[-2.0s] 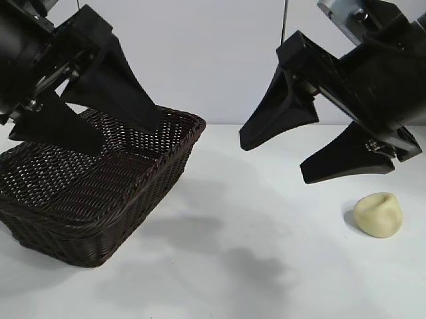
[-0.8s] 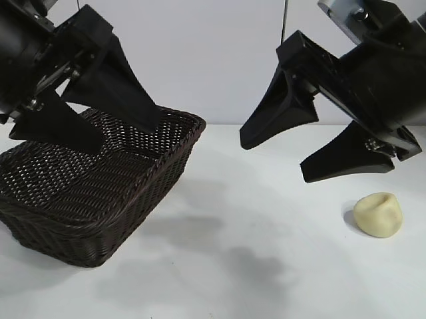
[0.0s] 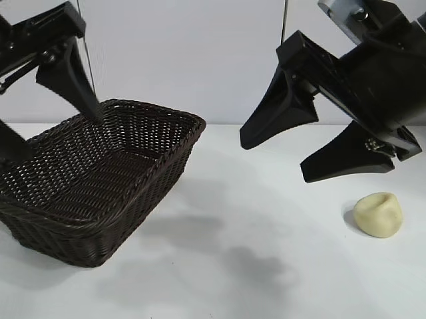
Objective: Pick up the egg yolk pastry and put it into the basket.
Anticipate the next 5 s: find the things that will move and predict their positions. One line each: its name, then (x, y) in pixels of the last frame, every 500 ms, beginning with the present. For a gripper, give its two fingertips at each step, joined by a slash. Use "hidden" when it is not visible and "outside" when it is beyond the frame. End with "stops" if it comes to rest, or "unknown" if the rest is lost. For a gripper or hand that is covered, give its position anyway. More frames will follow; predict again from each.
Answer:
dark brown wicker basket: (96, 181) (96, 181) (96, 181) (96, 181) (96, 181) (96, 181) (102, 179) (110, 176) (119, 171) (128, 163) (136, 161)
robot's left gripper: (25, 170)/(77, 150) outside/(27, 147) outside/(35, 194) outside/(36, 187) outside/(36, 208) outside/(43, 232) (10, 263)/(53, 233) (29, 248)/(37, 242) (26, 229)/(33, 223) (38, 183)/(47, 180) (34, 173)/(42, 171)

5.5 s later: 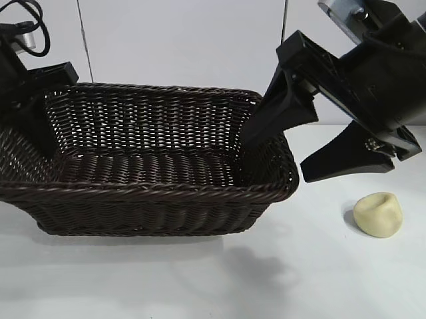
dark brown wicker basket: (144, 159) (154, 172) (161, 188) (165, 196) (165, 201) stops
robot's left gripper: (41, 171)/(48, 170) (71, 187)/(78, 185) (76, 196)/(83, 195) (76, 202)/(86, 200) (49, 195)/(89, 189) (10, 147)/(53, 146) outside outside outside stops

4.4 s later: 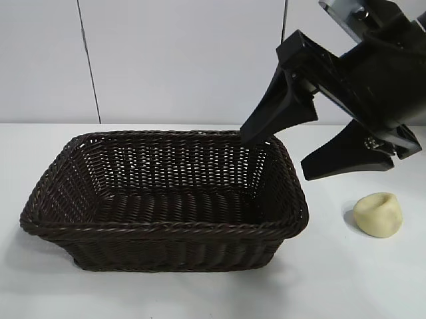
pale yellow egg yolk pastry: (377, 215) (377, 215) (377, 215) (377, 215) (377, 215) (377, 215) (377, 215) (377, 215) (376, 214) (387, 180) (393, 111)
robot's right gripper: (256, 166)/(297, 188) (256, 166)/(297, 188) (256, 166)/(297, 188) (253, 121)/(295, 145) (339, 132)/(384, 142) (392, 156)/outside (381, 184)/(425, 189) (363, 213)/(404, 220) (371, 226)/(394, 229) (390, 197)/(396, 198) (396, 113)/(403, 114)

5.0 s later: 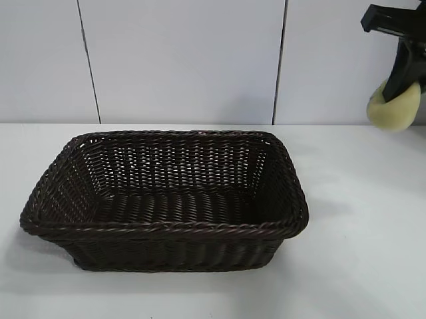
pale yellow egg yolk pastry: (393, 105) (269, 104) (194, 84) (191, 132) (189, 180) (187, 207) stops
robot's right gripper: (392, 112)/(398, 114) (259, 112)/(265, 114) (188, 94)/(194, 96) (182, 179)/(187, 180) (173, 197)/(197, 199) (148, 170)/(194, 175) (210, 107)/(253, 111) (345, 108)/(388, 104) (412, 100)/outside outside outside

